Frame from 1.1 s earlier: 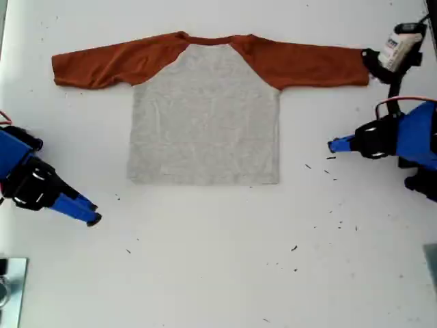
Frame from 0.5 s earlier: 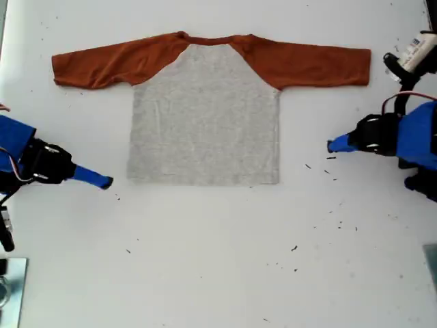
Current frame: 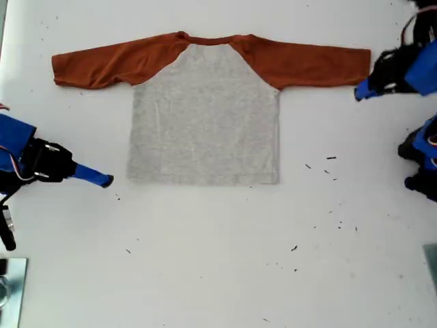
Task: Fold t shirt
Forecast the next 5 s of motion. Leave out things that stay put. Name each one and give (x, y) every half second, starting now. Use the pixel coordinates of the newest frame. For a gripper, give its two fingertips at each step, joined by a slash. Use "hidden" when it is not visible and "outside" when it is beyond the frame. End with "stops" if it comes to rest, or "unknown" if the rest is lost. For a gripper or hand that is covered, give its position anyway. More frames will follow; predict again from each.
grey shirt with rust sleeves: (208, 103) (208, 103) (208, 103) (225, 100) (212, 102) stops
robot's left gripper: (108, 184)/(108, 184) (108, 184)/(108, 184) (108, 183)/(108, 183) (109, 180)/(109, 180) (109, 180)/(109, 180) (110, 180)/(110, 180) (113, 167)/(113, 167) (83, 81)/(83, 81) (79, 78)/(101, 62) (81, 88)/(88, 82) (88, 56)/(88, 55)
robot's right gripper: (362, 97)/(358, 97) (395, 20)/(361, 20) (376, 63)/(354, 65) (383, 43)/(379, 43) (234, 82)/(219, 91) (314, 91)/(305, 93) (344, 129)/(341, 129) (341, 129)/(339, 130) (337, 126)/(335, 126) stops

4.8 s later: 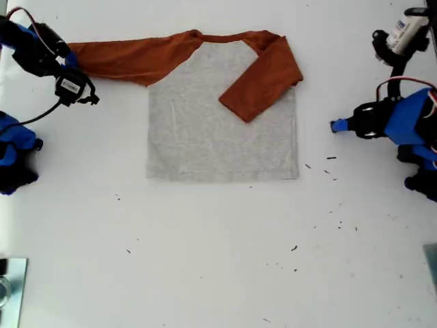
grey shirt with rust sleeves: (207, 101) (221, 104) (230, 113) (230, 113) (230, 113) (230, 113) (230, 112) (229, 146) (229, 151) (229, 107) (229, 102)
robot's left gripper: (79, 72)/(79, 71) (150, 58)/(150, 58) (201, 93)/(216, 92) (118, 109)/(118, 109) (117, 122)/(131, 119) (141, 158)/(166, 159) (156, 168)/(160, 168) (172, 195)/(172, 196) (165, 215)/(166, 216) (143, 76)/(162, 68) (134, 155)/(139, 154)
robot's right gripper: (337, 126)/(335, 126) (338, 126)/(336, 126) (338, 126)/(336, 126) (338, 126)/(335, 126) (340, 125)/(322, 127) (307, 143)/(276, 151) (289, 158)/(278, 161) (287, 173)/(284, 175) (288, 174)/(285, 176) (343, 51)/(318, 44) (346, 133)/(326, 131)

